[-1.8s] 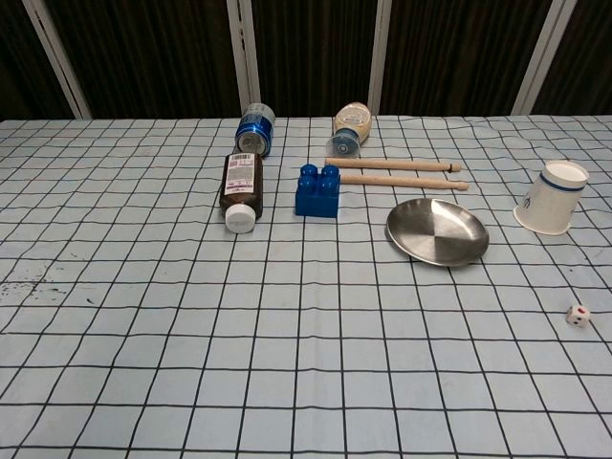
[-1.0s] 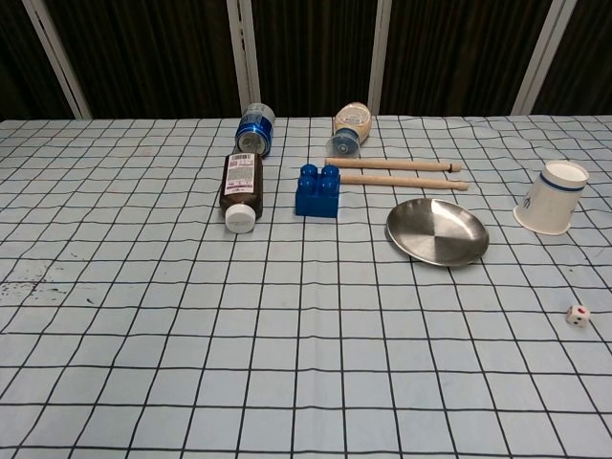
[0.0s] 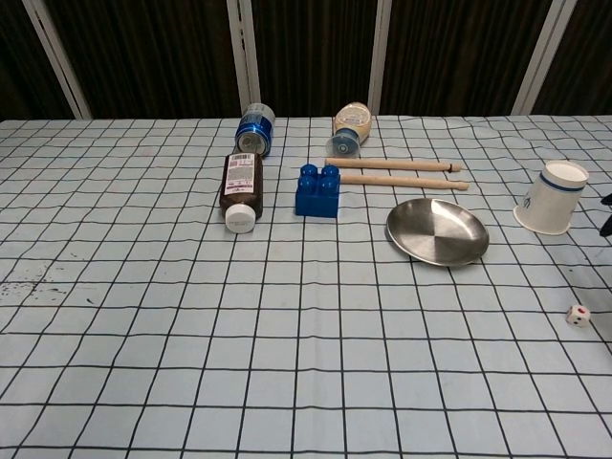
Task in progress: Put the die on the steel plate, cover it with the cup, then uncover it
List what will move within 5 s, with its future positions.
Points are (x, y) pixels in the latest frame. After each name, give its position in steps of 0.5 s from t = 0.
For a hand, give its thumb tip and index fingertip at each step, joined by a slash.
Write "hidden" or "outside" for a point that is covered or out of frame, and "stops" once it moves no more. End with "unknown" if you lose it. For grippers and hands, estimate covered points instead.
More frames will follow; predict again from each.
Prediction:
robot hand with orange thumb tip: (610, 298)/(601, 234) (610, 317)/(590, 253) (608, 329)/(575, 266) (600, 335)/(565, 277) (586, 323)/(563, 284) (584, 320)/(565, 289) (585, 322)/(568, 295) (585, 325)/(571, 301) (586, 326)/(575, 305) (584, 327)/(576, 307) (578, 325)/(571, 307)

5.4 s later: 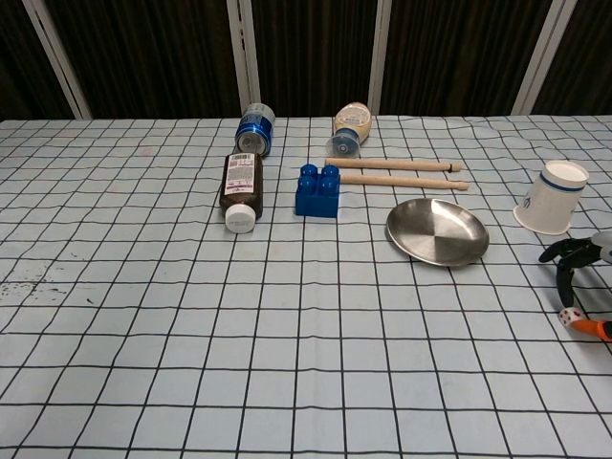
small white die: (571, 317) (573, 303) (521, 252) (473, 230) (445, 229) (438, 226) stops
robot hand with orange thumb tip: (573, 324)/(568, 306) (575, 310)/(571, 291) (522, 259)/(517, 240) (474, 235)/(470, 219) (445, 232)/(442, 219) (437, 228)/(434, 217) (445, 232)/(432, 201) (485, 219)/(465, 151) (562, 191)/(543, 126) (570, 195)/(553, 148) (569, 191)/(552, 158)

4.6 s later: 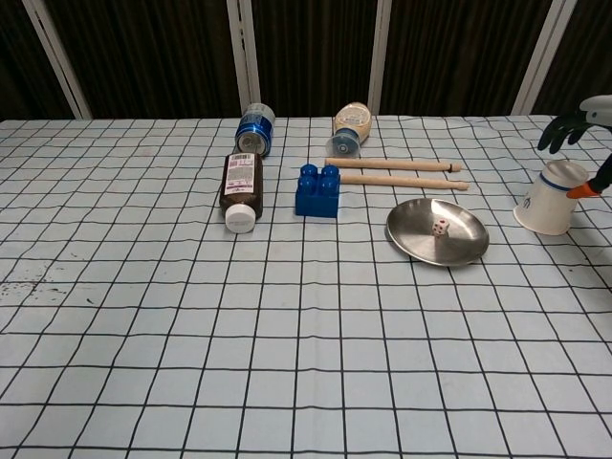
white paper cup with blue stripe: (552, 198) (553, 199) (551, 195) (532, 192) (492, 198) (456, 207) (437, 211) (435, 204) (468, 209) (470, 216) (455, 210)
round steel plate: (437, 232) (437, 232) (437, 232) (437, 232) (437, 232) (437, 232) (437, 232) (437, 231) (452, 227) (460, 231) (463, 233)
robot hand with orange thumb tip: (568, 195)/(553, 151) (569, 190)/(552, 160) (567, 184)/(549, 159) (549, 180)/(529, 153) (509, 185)/(487, 158) (471, 194)/(449, 168) (448, 200)/(428, 174) (443, 193)/(425, 169) (478, 197)/(458, 172) (478, 205)/(456, 179) (440, 204)/(429, 188)

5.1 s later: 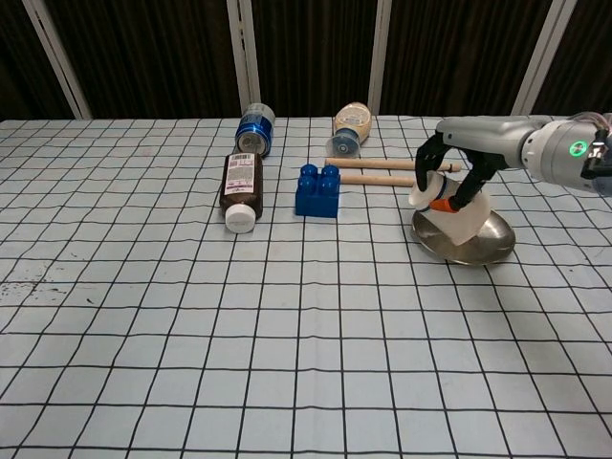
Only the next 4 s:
small white die: hidden (501, 223) (521, 236) stops
white paper cup with blue stripe: (451, 208) (498, 191) (523, 200) (563, 162) (604, 155) (602, 161) (589, 180) (588, 204) (588, 204)
round steel plate: (464, 233) (468, 229) (488, 228) stops
robot hand with orange thumb tip: (431, 204)/(423, 189) (478, 183)/(472, 169) (506, 192)/(500, 178) (549, 150)/(545, 134) (601, 135)/(600, 115) (607, 144)/(609, 128) (587, 165)/(588, 143) (577, 195)/(580, 142) outside

